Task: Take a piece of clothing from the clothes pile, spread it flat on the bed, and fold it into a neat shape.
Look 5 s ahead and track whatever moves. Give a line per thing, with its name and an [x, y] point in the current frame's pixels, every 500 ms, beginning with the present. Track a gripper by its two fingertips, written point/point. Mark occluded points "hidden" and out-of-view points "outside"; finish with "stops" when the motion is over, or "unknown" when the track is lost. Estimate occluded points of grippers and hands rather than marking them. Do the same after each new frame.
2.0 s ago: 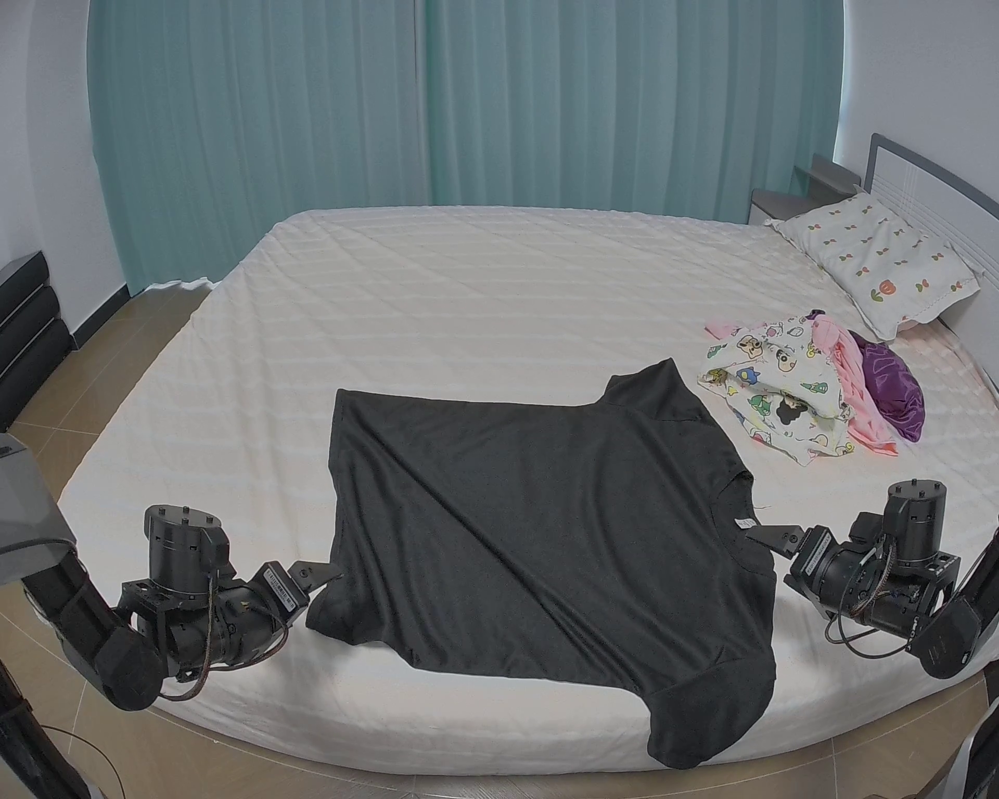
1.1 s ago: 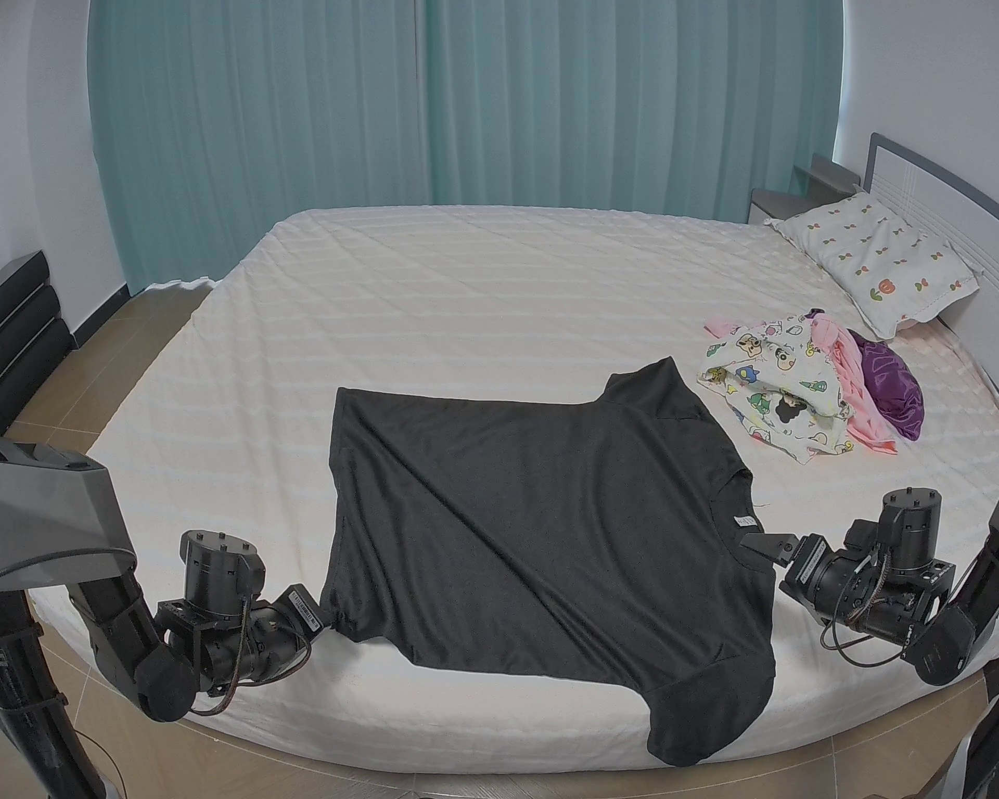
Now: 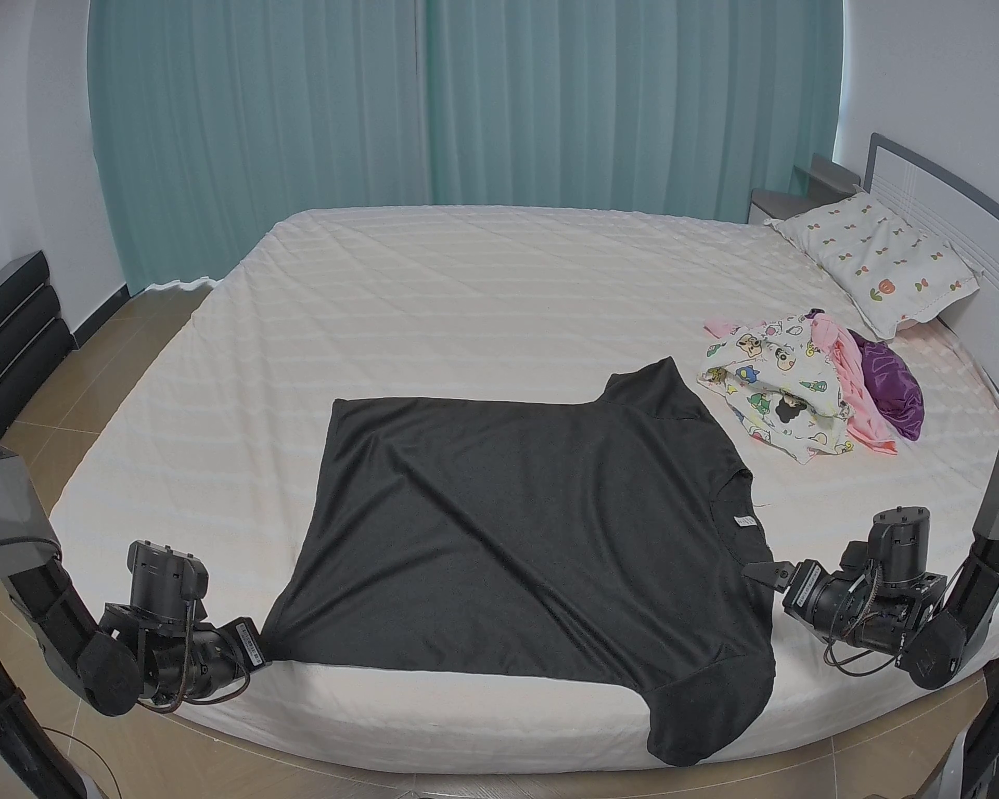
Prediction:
robot's left gripper: [262, 654]/[265, 652] [239, 652]/[243, 650] [237, 655]/[241, 653] [238, 657]/[242, 655] [245, 661]/[249, 660] [246, 657]/[250, 655] [247, 651]/[250, 650] [251, 642]/[255, 640] stops
robot's right gripper: [749, 565]/[789, 603] [752, 561]/[788, 599] [734, 540]/[770, 577] [764, 546]/[766, 549] [765, 529]/[772, 538] [760, 538]/[794, 572] [733, 585]/[752, 595] [738, 521]/[741, 522] [717, 504]/[756, 529] [750, 549]/[786, 577] [731, 644]/[774, 655]

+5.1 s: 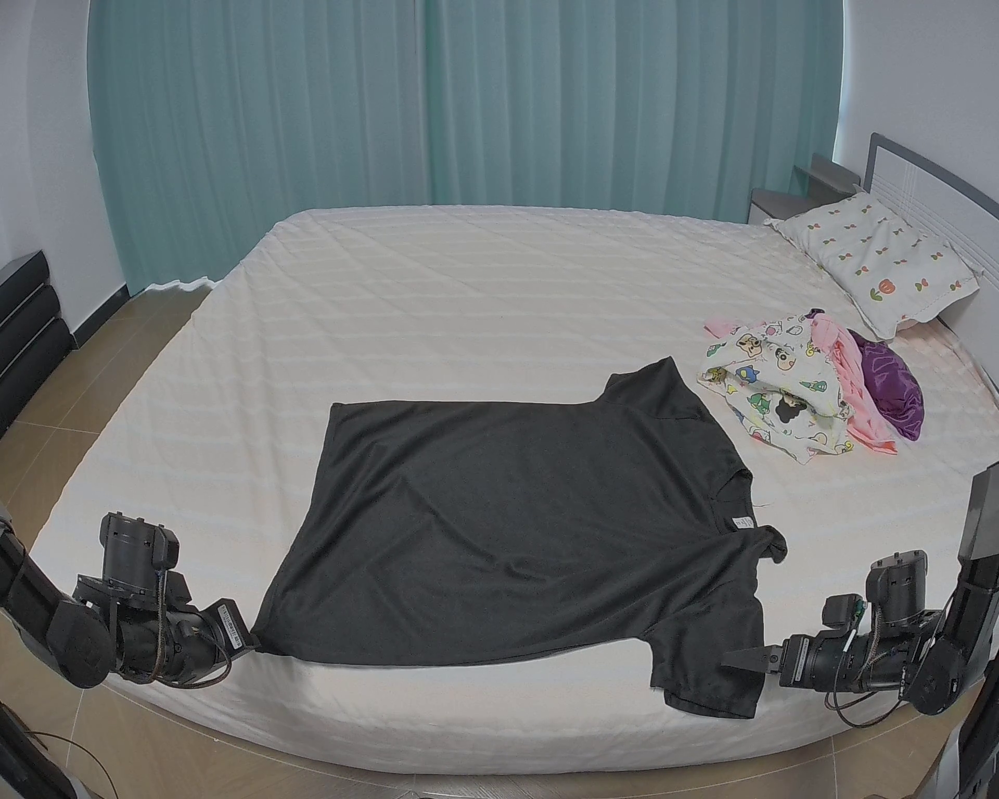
robot's left gripper: [256, 644]/[259, 642] [257, 645]/[260, 643] [257, 644]/[261, 642] [256, 640]/[259, 638] [248, 626]/[251, 624] [246, 621]/[249, 619] [235, 602]/[238, 599] [219, 604]/[222, 602] [214, 637]/[217, 636] [207, 658]/[211, 657] [207, 669]/[210, 668]
robot's right gripper: [727, 652]/[770, 661] [708, 676]/[754, 680] [734, 679]/[736, 679] [750, 665]/[753, 666] [759, 671]/[762, 671] [771, 670]/[774, 670] [781, 659]/[784, 659] [793, 645]/[795, 645] [792, 679]/[795, 678] [794, 700]/[797, 699] [799, 720]/[801, 719]

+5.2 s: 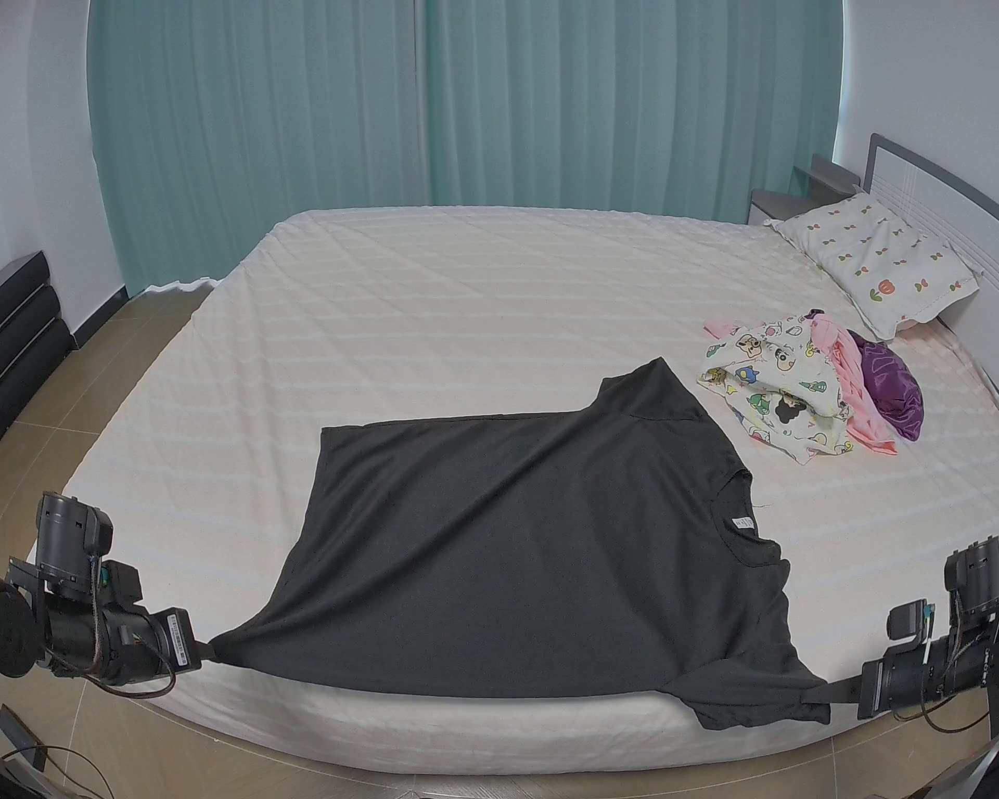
black T-shirt: [543, 552] [546, 539] [549, 526] [548, 516] stops
robot's left gripper: [208, 654]/[212, 653] [219, 582]/[222, 580] [230, 560]/[232, 557] [232, 523]/[235, 520] [249, 520]/[252, 517] [269, 512]/[271, 509] [276, 498]/[278, 495] [288, 511]/[290, 508] [290, 513]/[292, 510] [291, 516]/[293, 513] [277, 540]/[315, 488]
robot's right gripper: [805, 693]/[807, 692] [818, 585]/[820, 586] [821, 536]/[822, 537] [805, 520]/[807, 522] [771, 498]/[773, 500] [759, 493]/[762, 495] [753, 480]/[755, 482] [753, 502]/[755, 504] [753, 504]/[755, 506] [751, 506]/[753, 508] [737, 485]/[765, 528]

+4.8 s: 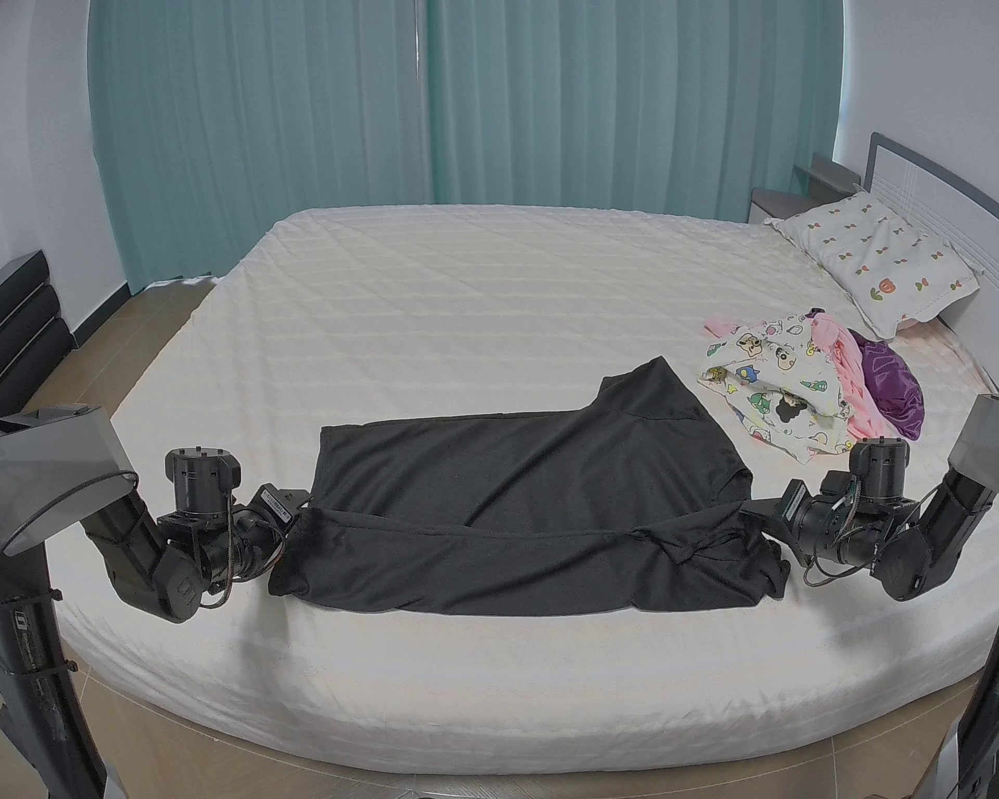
robot's left gripper: [282, 533]/[309, 497] [275, 533]/[310, 479] [270, 522]/[305, 466] [270, 521]/[305, 465] [268, 520]/[302, 464] stops
robot's right gripper: [746, 502]/[755, 515] [746, 465]/[776, 512] [748, 450]/[775, 501] [735, 459]/[763, 509] [728, 462]/[757, 512] [732, 458]/[758, 519] [711, 487]/[739, 546] [697, 478]/[720, 536] [707, 500]/[716, 520] [718, 506]/[720, 509] [731, 495]/[733, 499]

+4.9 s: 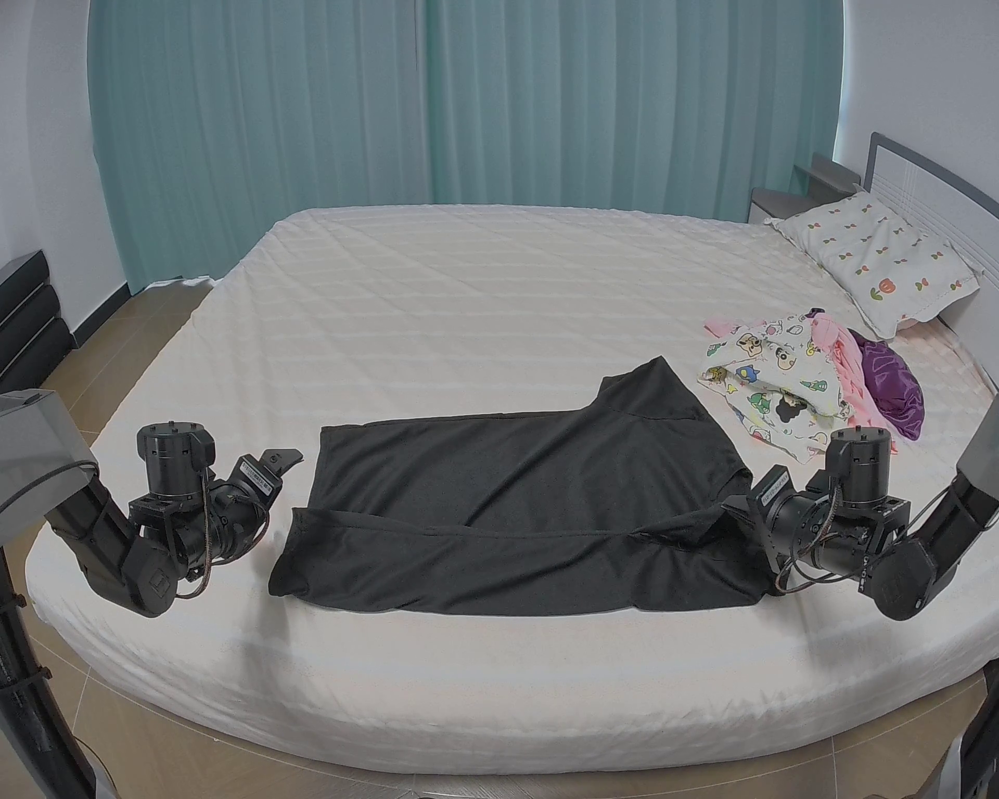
black T-shirt: [546, 510] [549, 509] [547, 510] [546, 510] [546, 510] [547, 513] [549, 530] [551, 542] stops
robot's left gripper: [266, 515]/[301, 457] [267, 515]/[301, 457] [267, 516]/[301, 458] [266, 515]/[301, 457] [266, 516]/[301, 458] [269, 518]/[302, 459] [269, 522]/[306, 466] [273, 531]/[324, 497] [275, 542]/[332, 531] [296, 554]/[309, 552] [292, 533]/[295, 531]
robot's right gripper: [728, 497]/[730, 500] [748, 467]/[750, 471] [736, 508]/[764, 544] [736, 501]/[778, 549] [735, 513]/[777, 561] [734, 515]/[776, 563] [733, 518]/[775, 565] [731, 520]/[774, 566] [729, 519]/[772, 564] [729, 524]/[772, 566] [722, 529]/[769, 557]

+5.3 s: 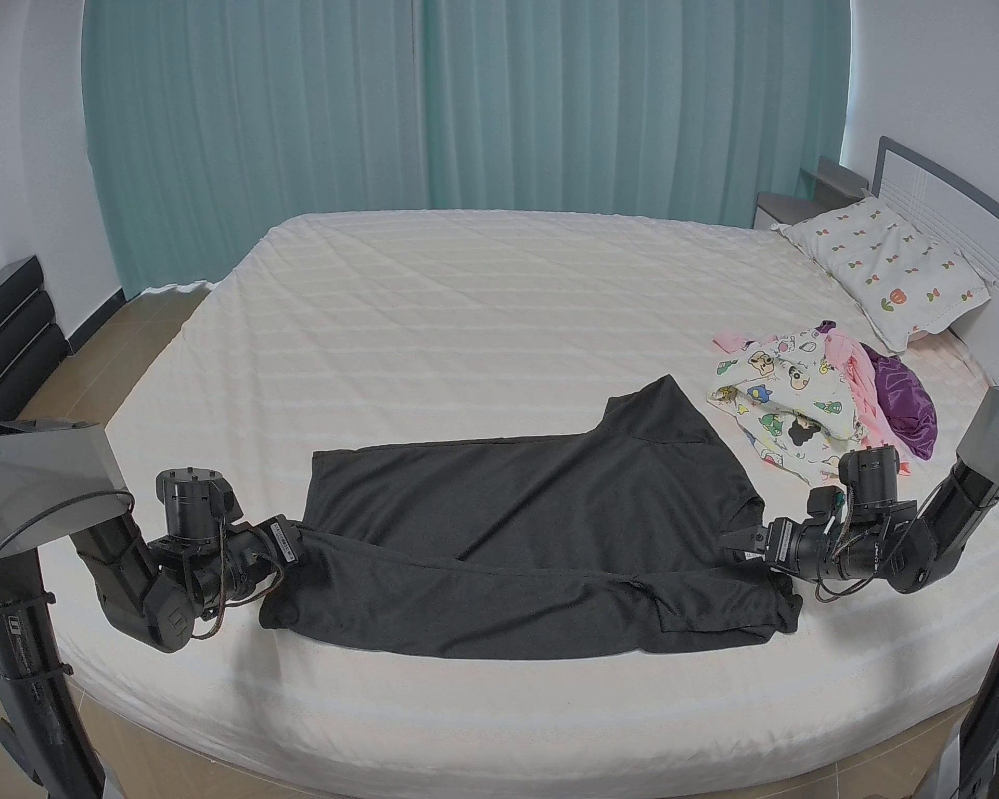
robot's left gripper: [294, 534]/[297, 532] [294, 536]/[298, 534] [283, 530]/[286, 528] [262, 528]/[266, 526] [227, 566]/[231, 565] [210, 592]/[214, 591] [206, 606]/[210, 604] [229, 585]/[232, 584] [252, 563]/[255, 561] [268, 567]/[271, 565] [278, 570]/[281, 569]
robot's right gripper: [722, 537]/[768, 556] [733, 556]/[750, 563] [760, 556]/[762, 557] [785, 538]/[787, 539] [809, 547]/[811, 549] [827, 567]/[829, 568] [831, 583]/[833, 584] [802, 563]/[804, 565] [788, 549]/[790, 550] [781, 546]/[783, 547] [772, 545]/[774, 547]

